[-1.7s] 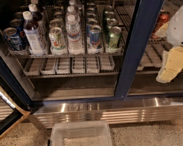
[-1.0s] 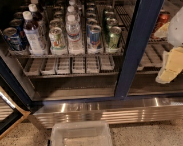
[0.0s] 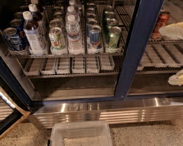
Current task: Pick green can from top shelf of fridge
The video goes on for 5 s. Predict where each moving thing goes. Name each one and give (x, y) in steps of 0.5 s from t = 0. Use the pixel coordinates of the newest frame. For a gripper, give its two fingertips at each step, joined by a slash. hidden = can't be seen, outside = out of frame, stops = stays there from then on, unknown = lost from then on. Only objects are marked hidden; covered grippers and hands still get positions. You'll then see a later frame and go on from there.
yellow two-finger gripper: (169, 81)/(160, 31) (174, 90)/(154, 12) (139, 95)/(140, 0) (123, 105)/(109, 0) (73, 127)/(64, 12) (31, 142)/(31, 38) (35, 137)/(35, 51) (40, 121)/(42, 45) (56, 82)/(62, 26) (67, 75)/(79, 26) (73, 76)/(92, 32)

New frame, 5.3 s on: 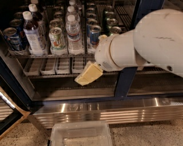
green soda can: (113, 39) (113, 39) (113, 39) (113, 39) (113, 39) (113, 39) (113, 39) (109, 39) stops
yellow two-finger gripper: (76, 81)/(99, 38) (82, 76)/(110, 37) (89, 69)/(117, 35) (95, 61)/(123, 32) (97, 56)/(123, 30) (98, 54)/(122, 30) (103, 48)/(120, 31) (101, 50)/(115, 36) (99, 53)/(118, 34) (97, 55)/(122, 30) (98, 54)/(122, 31)

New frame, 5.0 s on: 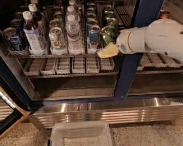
yellow two-finger gripper: (98, 54)/(122, 31) (96, 55)/(120, 33) (96, 52)/(118, 33) (96, 52)/(118, 33) (96, 52)/(118, 33) (97, 52)/(118, 34) (98, 52)/(118, 34) (99, 51)/(118, 35) stops

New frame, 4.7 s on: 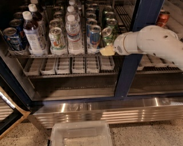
yellow two-finger gripper: (100, 50)/(118, 35) (100, 50)/(118, 35) (100, 50)/(118, 35) (101, 50)/(118, 35) (103, 48)/(116, 36) (102, 47)/(115, 36) (102, 47)/(115, 36) (102, 47)/(115, 36) (102, 46)/(115, 36) stops

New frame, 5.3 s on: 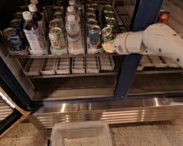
green soda can: (108, 38) (108, 38) (108, 37) (108, 37) (108, 36) (109, 36) (109, 36) (114, 35) (118, 34) (119, 33) (119, 33)
yellow two-finger gripper: (102, 45)/(114, 35) (102, 44)/(114, 35) (102, 44)/(114, 34) (102, 43)/(114, 34) (102, 43)/(114, 34) (102, 43)/(115, 34) (102, 42)/(115, 33) (105, 41)/(119, 32) (109, 40)/(123, 31) (109, 38)/(125, 29) (108, 37)/(124, 28)

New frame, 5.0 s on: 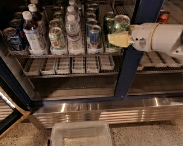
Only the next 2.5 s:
green soda can: (119, 33) (114, 39) (112, 45) (108, 50) (97, 57) (86, 64)
yellow two-finger gripper: (108, 37)/(124, 28) (102, 44)/(120, 33) (99, 52)/(118, 38) (95, 59)/(114, 43) (84, 69)/(103, 48) (73, 80)/(92, 54)

